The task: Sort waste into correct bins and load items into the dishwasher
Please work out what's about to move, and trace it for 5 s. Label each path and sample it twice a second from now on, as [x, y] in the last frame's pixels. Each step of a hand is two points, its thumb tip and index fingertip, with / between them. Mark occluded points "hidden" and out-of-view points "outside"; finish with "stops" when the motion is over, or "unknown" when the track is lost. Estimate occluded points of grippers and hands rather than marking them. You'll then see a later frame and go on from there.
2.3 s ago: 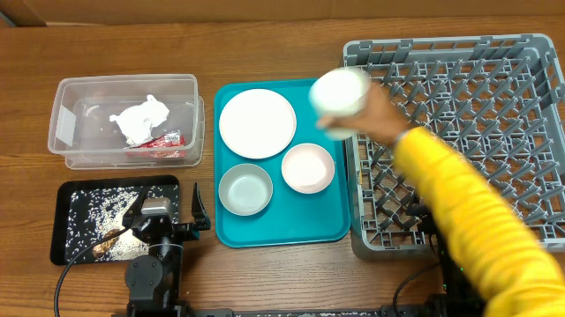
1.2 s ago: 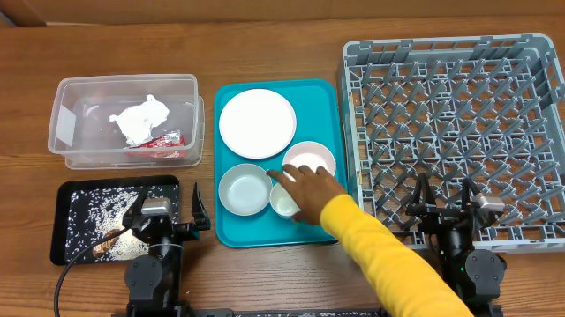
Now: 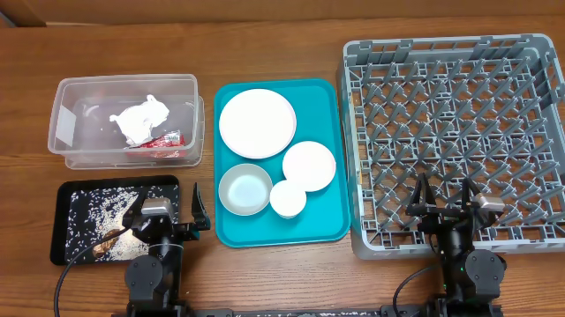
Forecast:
crumpled white napkin: [140, 120] [145, 120] [144, 100] [210, 100] [264, 116] [248, 118] stops
red foil wrapper: [159, 144] [159, 144] [154, 113] [214, 109] [268, 131] [260, 137] stops
brown food scrap: [106, 242] [106, 242] [106, 242] [106, 242] [106, 242] [106, 242] [103, 237] [87, 224] [92, 213] [100, 200] [120, 191]
hand on the left: outside [94, 187]/[109, 159] [143, 117]/[161, 93] [208, 107]/[222, 90] [233, 126]/[252, 117] [131, 180]/[146, 174] [94, 231]/[105, 216] [72, 243]/[98, 222] [82, 228]/[104, 212] [92, 213]/[113, 200] [111, 203]/[133, 194]

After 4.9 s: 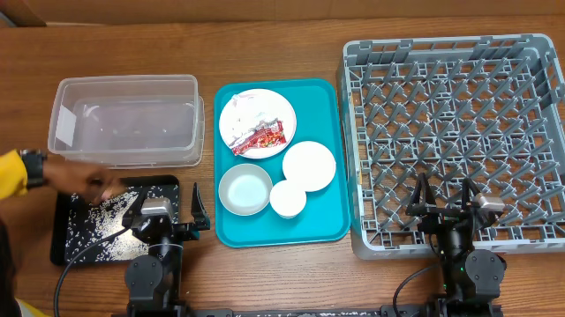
crumpled white napkin: [248, 118] [248, 118] [248, 118] [248, 118] [248, 118] [248, 118] [249, 118] [266, 115] [319, 110] [315, 119] [328, 121]
red foil wrapper: [260, 137] [260, 137] [260, 137] [260, 137] [260, 137] [260, 137] [259, 136] [266, 129] [299, 115] [298, 125] [303, 122]
brown food scrap: [104, 188] [183, 207] [261, 226] [259, 232] stops
black tray: [116, 220] [116, 220] [116, 220] [115, 220] [115, 220] [98, 221] stops
white rice: [120, 225] [120, 225] [120, 225] [120, 225] [120, 225] [109, 226] stops
hand on the left: [95, 201]/[118, 191] [173, 214]/[193, 205] [251, 226]/[267, 218] [145, 168]/[148, 159] [65, 216]/[50, 204] [42, 221]/[35, 207] [113, 113]/[135, 93] [263, 131]/[282, 104] [302, 113]/[320, 109] [300, 122]/[315, 124] [304, 115]/[319, 118]

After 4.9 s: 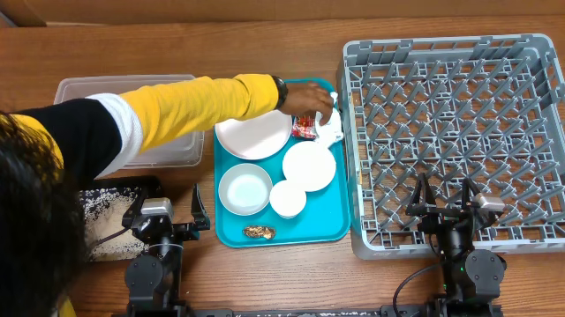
red foil wrapper: [304, 123] [300, 118] [297, 113] stops
black tray: [98, 221] [98, 221] [98, 221] [83, 215] [59, 206] [34, 197] [88, 144] [189, 69] [219, 68] [229, 79] [236, 93]
white rice: [109, 226] [109, 226] [109, 226] [95, 220] [71, 210] [48, 200] [99, 151] [195, 82] [237, 98] [249, 114] [248, 127]
hand on the left: [310, 116]/[324, 122] [283, 111]/[299, 106] [256, 105]/[275, 91] outside outside outside outside [133, 51]/[123, 57] [165, 45]/[161, 40] [175, 59]/[179, 41] [179, 85]/[192, 57]

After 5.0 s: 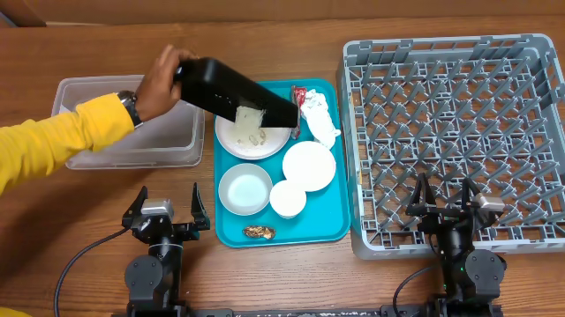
black tray: [236, 93] [233, 92] [230, 89] [190, 48] [148, 100] [105, 175] [62, 250] [103, 236] [110, 235] [108, 232] [103, 225]
clear plastic bin: [127, 122] [127, 122] [127, 122] [127, 122] [127, 122] [127, 122] [127, 122] [127, 122] [119, 123] [108, 125] [108, 125]
hand on the left: [179, 85]/[192, 57] [172, 90]/[186, 61] [168, 89]/[178, 57] [138, 54]/[131, 55] [94, 101]/[86, 104] [48, 167]/[43, 166] [2, 233]/[0, 227] [48, 200]/[42, 194] [50, 164]/[48, 154] [45, 173]/[37, 163] [53, 189]/[40, 182]

